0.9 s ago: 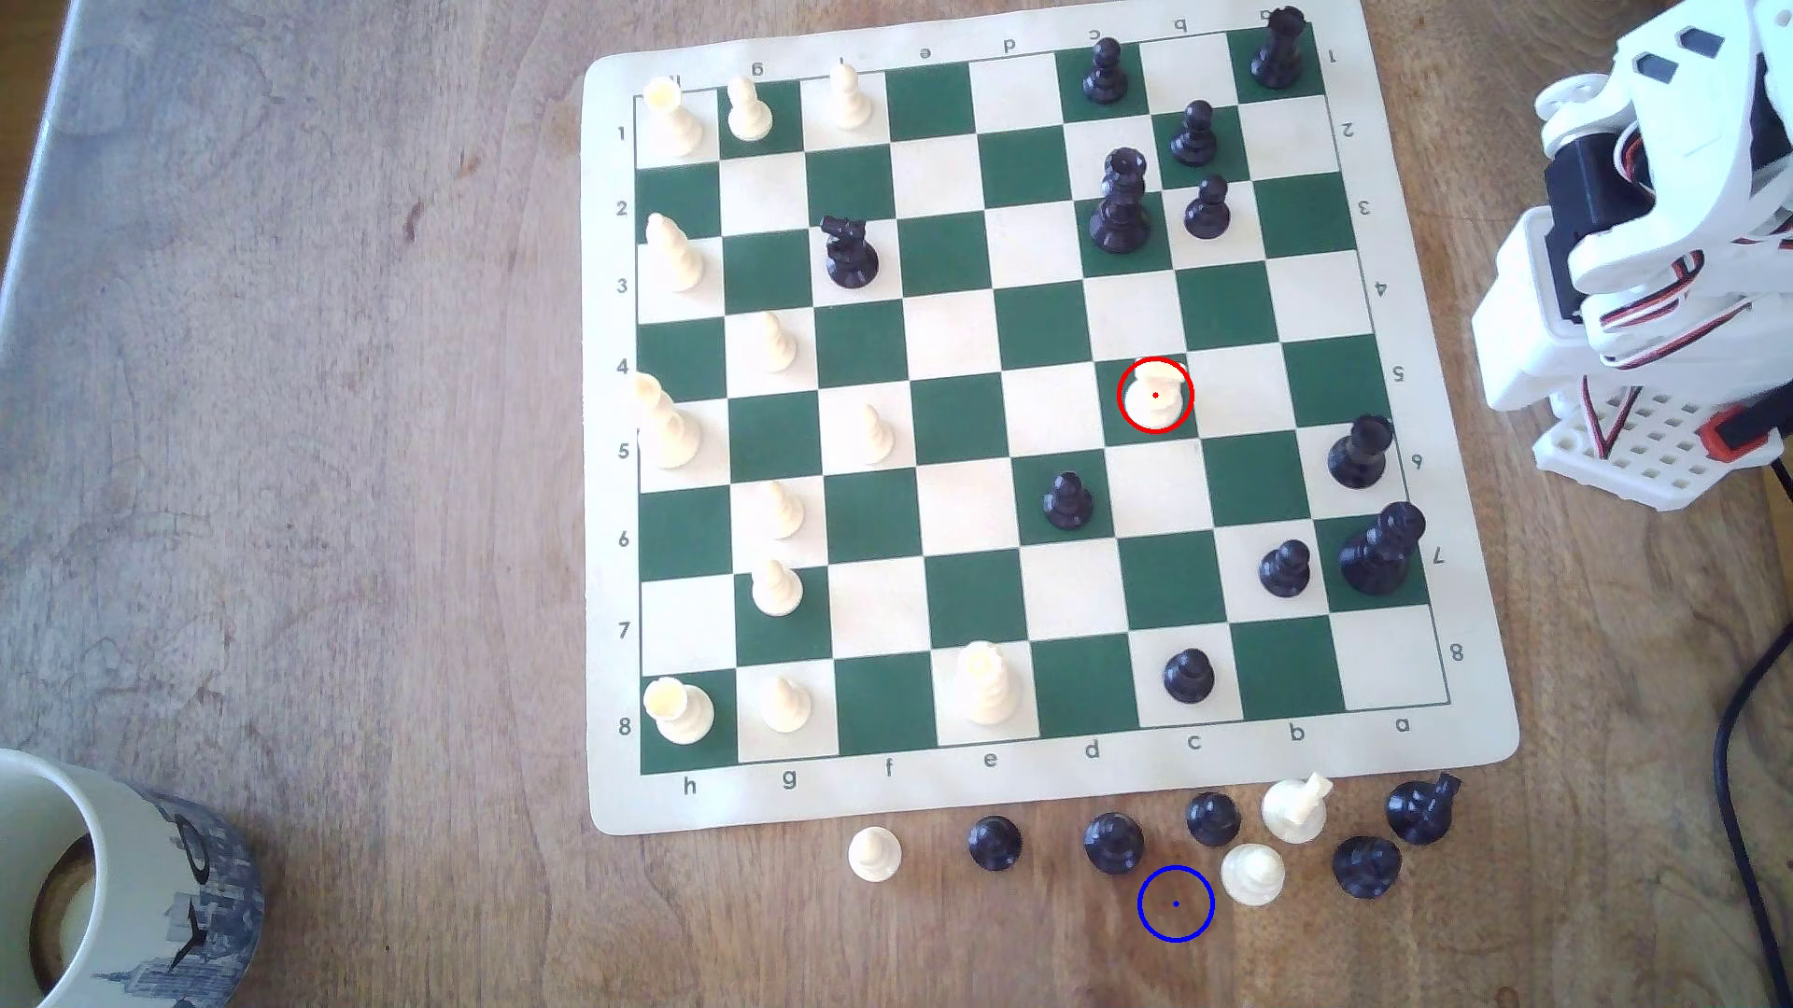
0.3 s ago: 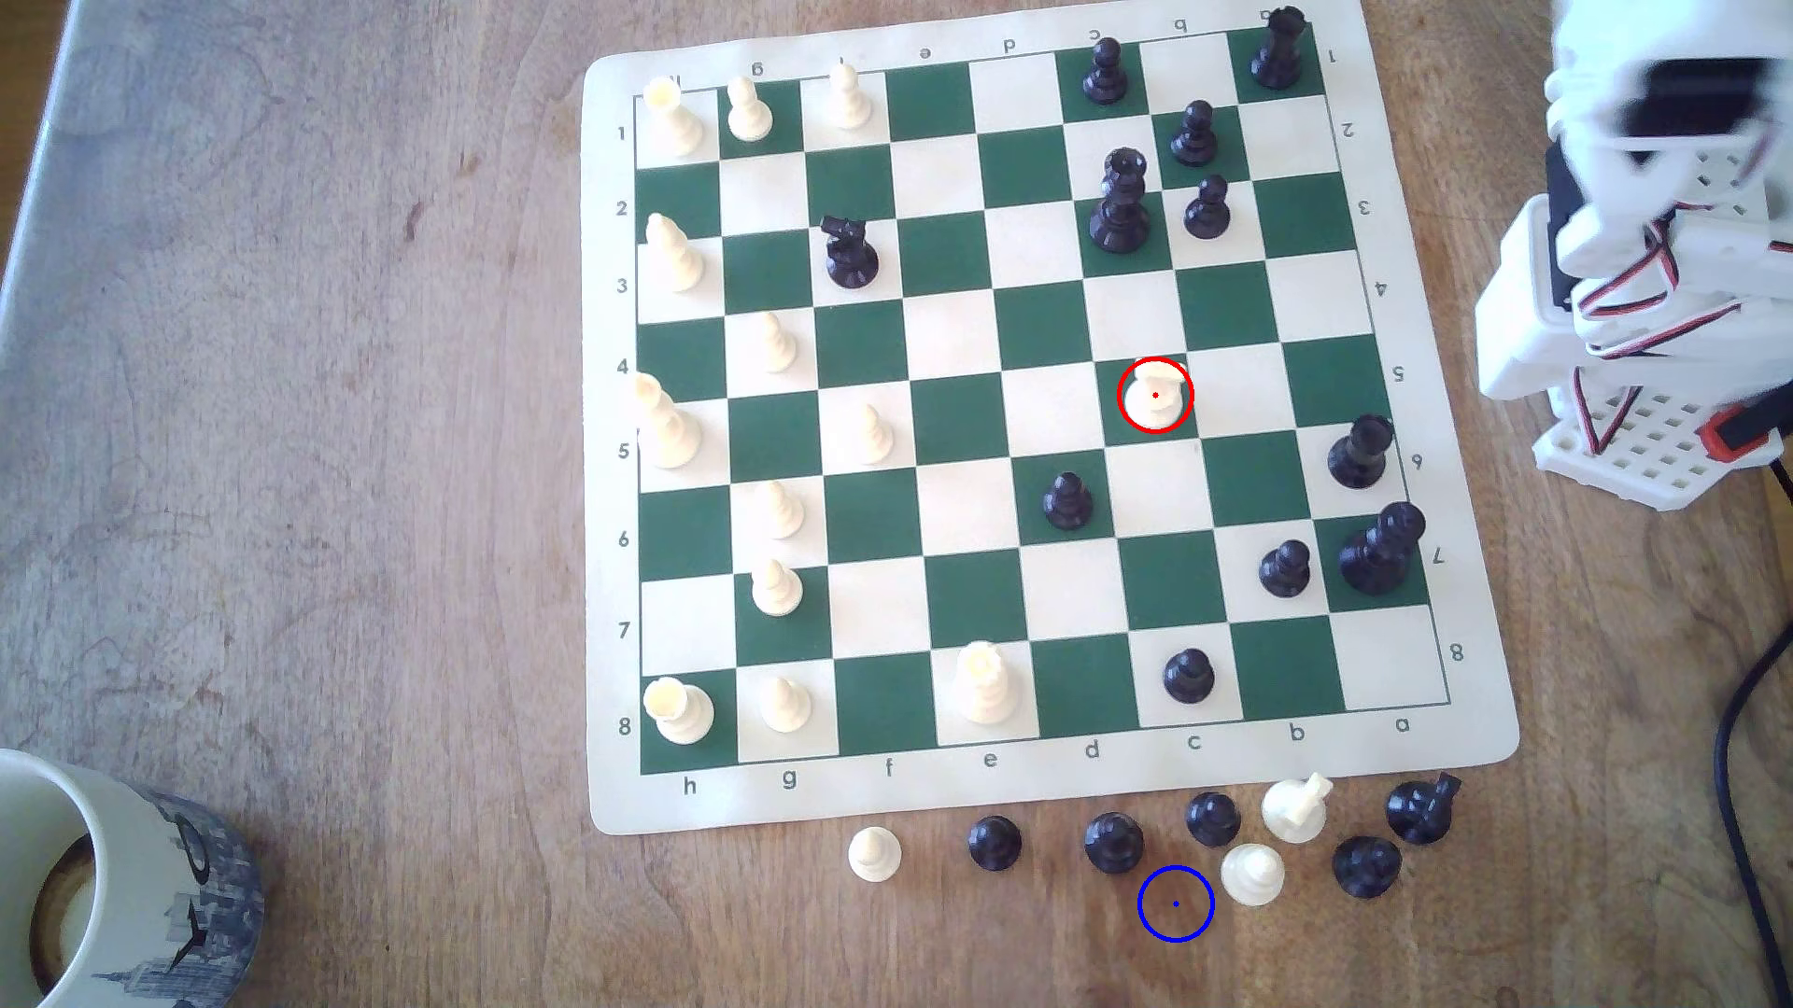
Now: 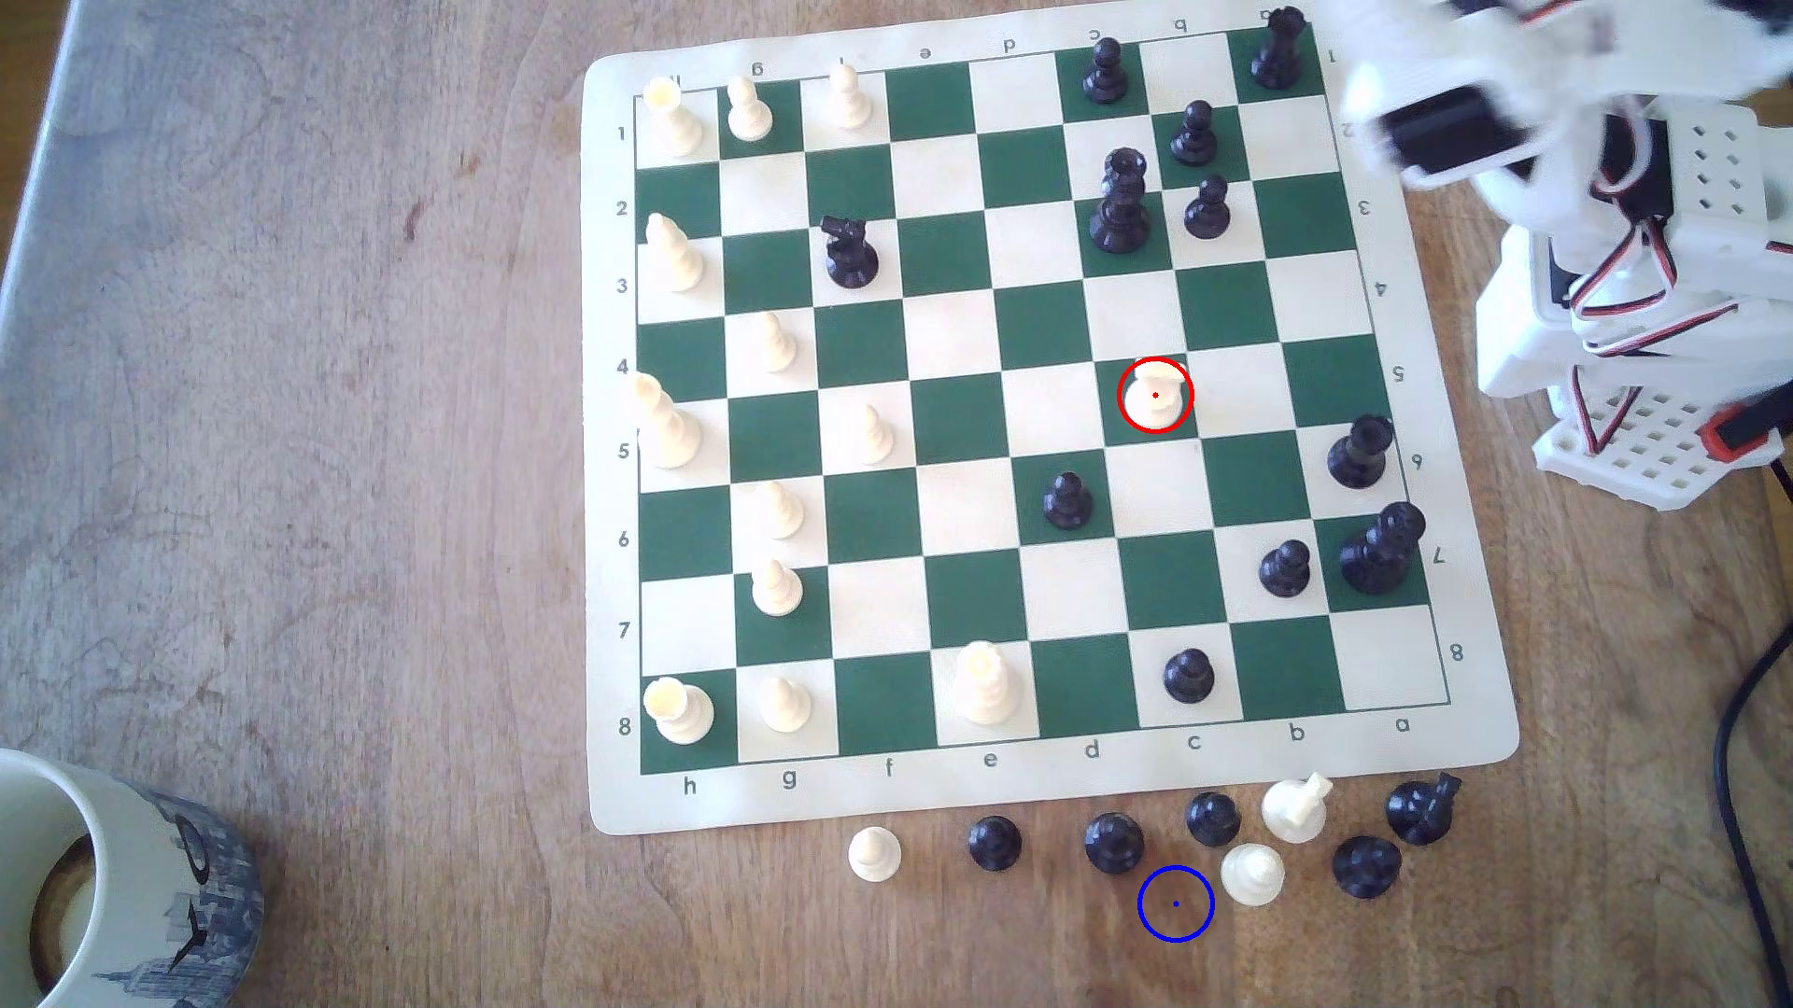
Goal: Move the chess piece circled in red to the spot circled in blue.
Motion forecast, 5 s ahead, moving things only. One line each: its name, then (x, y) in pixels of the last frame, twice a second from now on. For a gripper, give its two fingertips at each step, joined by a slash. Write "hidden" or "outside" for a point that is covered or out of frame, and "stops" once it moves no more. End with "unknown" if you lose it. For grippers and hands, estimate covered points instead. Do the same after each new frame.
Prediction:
white chess knight: (1154, 395) (1154, 395) (1154, 395) (1154, 395) (1154, 395) (1154, 395) (1154, 395) (1121, 352) (1121, 563) hidden hidden
gripper: outside (1113, 61)/(1112, 69) (1178, 220)/(1180, 265) (1166, 325)/(1169, 363) (1135, 325)/(1136, 366) (1136, 357)/(1138, 393) (1141, 381)/(1142, 389) (1140, 338)/(1141, 346) (1127, 528)/(1132, 536) (1222, 869)/(1231, 875) (1199, 891)/(1206, 897)

